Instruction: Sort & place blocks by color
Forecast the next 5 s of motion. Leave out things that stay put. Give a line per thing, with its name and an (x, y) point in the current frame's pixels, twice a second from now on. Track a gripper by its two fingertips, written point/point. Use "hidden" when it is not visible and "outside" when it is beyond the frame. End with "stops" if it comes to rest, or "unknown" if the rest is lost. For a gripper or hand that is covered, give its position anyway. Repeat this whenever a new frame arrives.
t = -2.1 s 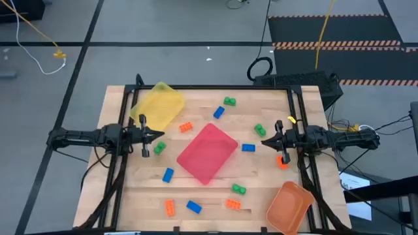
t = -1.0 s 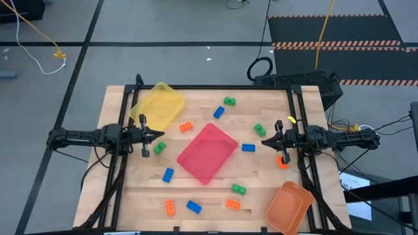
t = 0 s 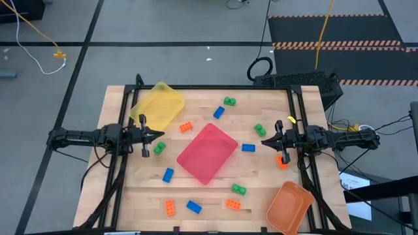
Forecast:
robot's left gripper: (165, 134)/(165, 134) (165, 134)/(165, 134) (165, 134)/(165, 134) (165, 134)/(165, 134) (165, 134)/(165, 134) (165, 134)/(165, 134) (165, 133)/(165, 134) (163, 129)/(163, 129) (165, 125)/(167, 132) (161, 128)/(167, 137) (149, 140)/(157, 148)
robot's right gripper: (262, 144)/(262, 144) (262, 144)/(262, 144) (262, 144)/(262, 144) (262, 144)/(262, 144) (262, 144)/(262, 144) (262, 144)/(262, 144) (262, 144)/(262, 144) (262, 143)/(262, 143) (262, 135)/(262, 135) (262, 129)/(262, 129) (262, 130)/(262, 130)

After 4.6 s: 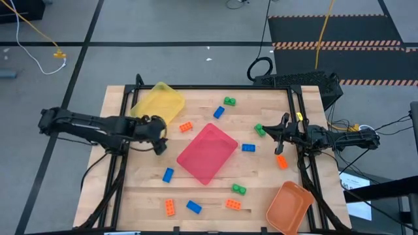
robot's left gripper: (162, 130)/(168, 139) (149, 142)/(157, 151) (152, 143)/(161, 150) (152, 146)/(161, 153) (152, 147)/(161, 153) (153, 147)/(161, 154) (162, 143)/(170, 151) (164, 136)/(171, 145) (164, 129)/(172, 138) (169, 128)/(176, 138) (169, 128)/(176, 138)
robot's right gripper: (262, 129)/(262, 129) (262, 130)/(262, 130) (262, 130)/(262, 130) (262, 130)/(262, 130) (262, 130)/(262, 130) (262, 129)/(262, 129) (256, 123)/(260, 114) (239, 126)/(241, 116) (249, 141)/(250, 131) (253, 153)/(253, 144) (250, 152)/(251, 143)

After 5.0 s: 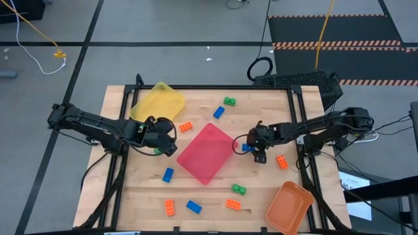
blue block: (248, 148) (251, 147) (255, 146) (258, 147) (262, 158) (274, 175) (289, 195) stops
robot's left gripper: (169, 128)/(176, 138) (169, 128)/(177, 137) (169, 125)/(177, 134) (171, 126)/(179, 135) (173, 126)/(181, 135) (175, 127)/(182, 135) (176, 129)/(183, 138) (176, 129)/(183, 138) (176, 129)/(183, 138) (190, 125)/(195, 136) (192, 136)/(196, 147)
robot's right gripper: (250, 152)/(251, 143) (249, 149)/(249, 142) (253, 148)/(253, 144) (260, 147)/(259, 142) (265, 159)/(264, 153) (280, 180)/(278, 175) (295, 200)/(294, 194) (296, 204)/(295, 192) (293, 202)/(291, 188) (263, 184)/(261, 170) (252, 187)/(251, 174)

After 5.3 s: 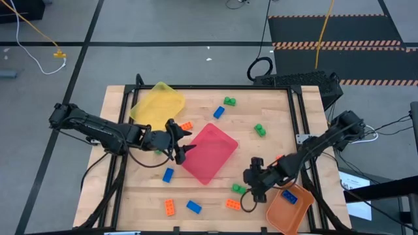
green block: (238, 189) (238, 189) (238, 189) (238, 189) (238, 189) (227, 161) (217, 140) (214, 143) (211, 146) stops
robot's left gripper: (192, 134)/(196, 145) (192, 135)/(196, 146) (190, 135)/(195, 146) (191, 134)/(195, 146) (191, 134)/(196, 146) (190, 131)/(195, 143) (178, 117)/(185, 127) (176, 114)/(184, 123) (177, 114)/(184, 123) (179, 118)/(184, 127) (183, 123)/(186, 132)
robot's right gripper: (246, 190)/(245, 177) (237, 193)/(237, 180) (240, 194)/(241, 182) (240, 194)/(241, 182) (240, 189)/(240, 184) (228, 161)/(228, 155) (218, 142)/(218, 137) (216, 144)/(216, 139) (213, 148)/(213, 133) stops

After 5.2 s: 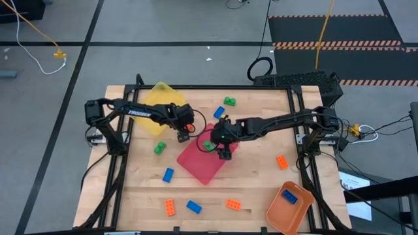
orange block: (187, 128) (180, 116) (161, 103) (157, 108) (157, 111) stops
robot's left gripper: (184, 123)/(186, 132) (182, 111)/(184, 116) (155, 97)/(159, 102) (152, 108)/(156, 112) (150, 105)/(160, 116) (154, 102)/(162, 111) (184, 109)/(189, 120) (185, 123)/(189, 135) (180, 130)/(183, 141) stops
robot's right gripper: (214, 148)/(214, 134) (216, 149)/(216, 136) (216, 151)/(217, 137) (212, 148)/(213, 134) (212, 143)/(214, 129) (215, 130)/(218, 116) (227, 123)/(231, 109) (242, 125)/(247, 113) (246, 125)/(253, 113) (245, 120)/(252, 109) (239, 120)/(245, 108)

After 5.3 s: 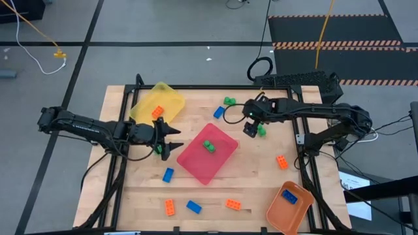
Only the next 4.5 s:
robot's right gripper: (246, 123)/(252, 111) (250, 125)/(257, 114) (254, 128)/(261, 118) (256, 132)/(263, 122) (256, 132)/(263, 122) (256, 132)/(263, 122) (256, 132)/(264, 122) (257, 135)/(265, 126) stops

